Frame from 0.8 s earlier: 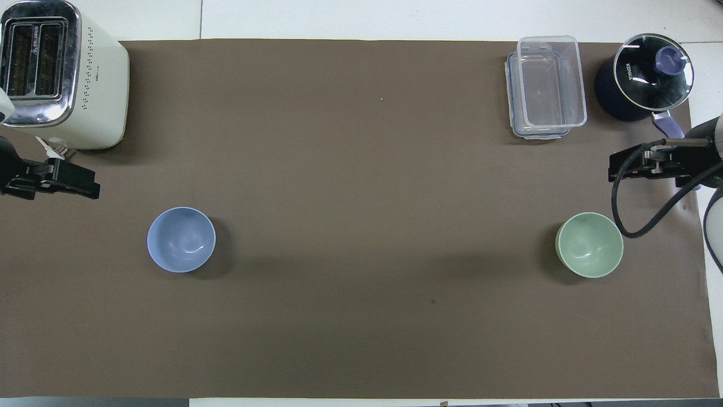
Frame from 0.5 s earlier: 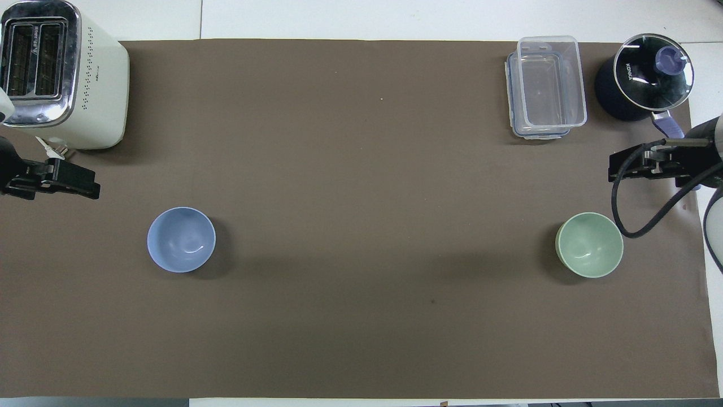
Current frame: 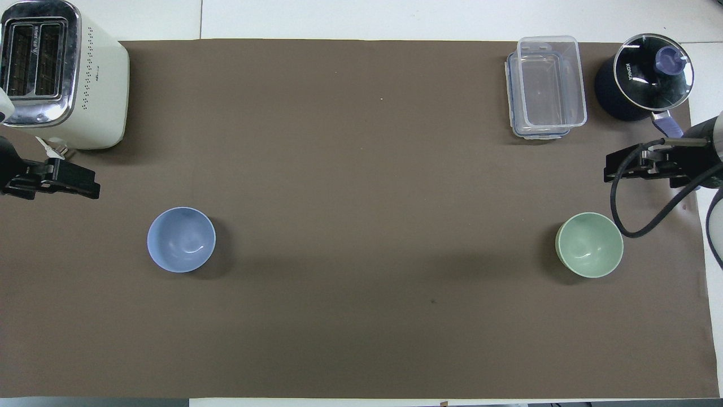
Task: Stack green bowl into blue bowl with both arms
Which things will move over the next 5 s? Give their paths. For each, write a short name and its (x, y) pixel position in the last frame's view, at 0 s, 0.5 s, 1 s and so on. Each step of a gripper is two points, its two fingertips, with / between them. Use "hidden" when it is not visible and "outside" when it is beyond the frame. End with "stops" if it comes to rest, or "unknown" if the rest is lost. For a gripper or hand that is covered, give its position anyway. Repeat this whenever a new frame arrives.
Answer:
blue bowl: (181, 240) (181, 240) (181, 240) (182, 240) (186, 237) (202, 222) (329, 208) (382, 234) stops
green bowl: (590, 244) (590, 244) (590, 244) (590, 244) (590, 244) (590, 244) (589, 244) (592, 237) (579, 223) (507, 222) (436, 225)
robot's left gripper: (92, 190)/(31, 192) (111, 193)/(55, 195) (162, 224)/(118, 223) (171, 236)/(133, 234) (158, 237)/(155, 237) (154, 216)/(153, 216) (307, 214)/(305, 214) (350, 236)/(349, 237) (343, 218)/(314, 224) (190, 177)/(140, 183) (94, 199)/(38, 199)
robot's right gripper: (671, 179)/(609, 175) (671, 180)/(608, 176) (670, 191)/(612, 189) (655, 232)/(605, 230) (647, 242)/(602, 239) (643, 246)/(602, 243) (621, 249)/(610, 248) (624, 242)/(622, 242) (620, 222)/(618, 222) (538, 225)/(536, 225) (459, 225)/(457, 225)

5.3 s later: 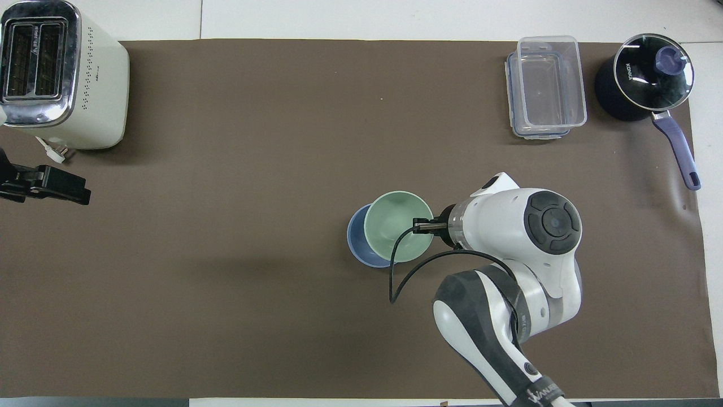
green bowl: (399, 226) (383, 229) (383, 229) (379, 237) stops
robot's right gripper: (430, 227)/(428, 227) (415, 231)/(413, 231) (415, 229)/(413, 229) (411, 239)/(409, 239) (422, 234)/(402, 234) (513, 216)/(470, 211) (603, 198)/(555, 193) (638, 179)/(584, 176) (666, 159)/(603, 159) (669, 165)/(606, 164) (666, 172)/(603, 171)

